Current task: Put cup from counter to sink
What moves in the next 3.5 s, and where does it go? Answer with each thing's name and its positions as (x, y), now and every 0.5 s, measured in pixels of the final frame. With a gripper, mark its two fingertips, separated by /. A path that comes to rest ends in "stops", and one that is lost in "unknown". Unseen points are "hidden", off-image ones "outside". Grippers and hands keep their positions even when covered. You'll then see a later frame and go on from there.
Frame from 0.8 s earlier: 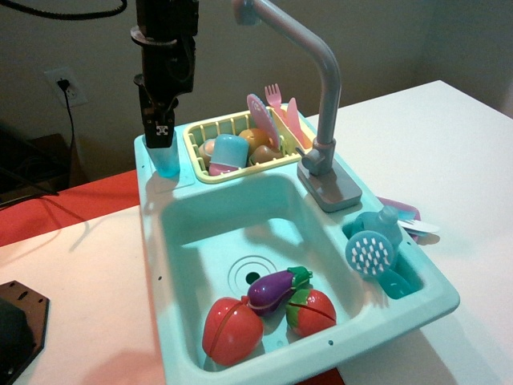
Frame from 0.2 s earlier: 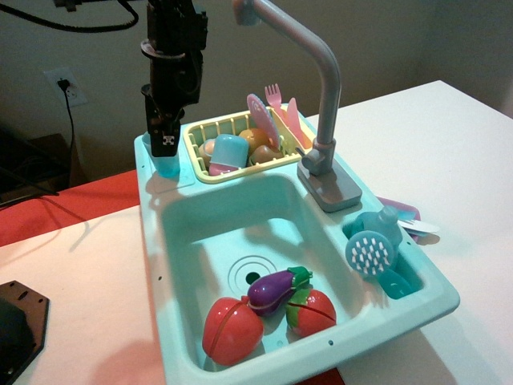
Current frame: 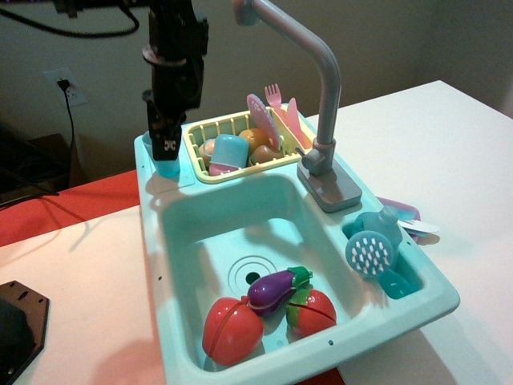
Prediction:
translucent blue cup: (163, 154) (158, 156) (153, 157) (180, 128) (229, 167) (259, 206) (256, 217) (244, 228)
black robot gripper: (166, 160)/(162, 144) (161, 165)/(158, 150) (155, 168)/(154, 152) (184, 140)/(179, 124) (237, 182)/(228, 164) (278, 230)/(260, 214) (277, 242)/(257, 227) (261, 236)/(239, 220)

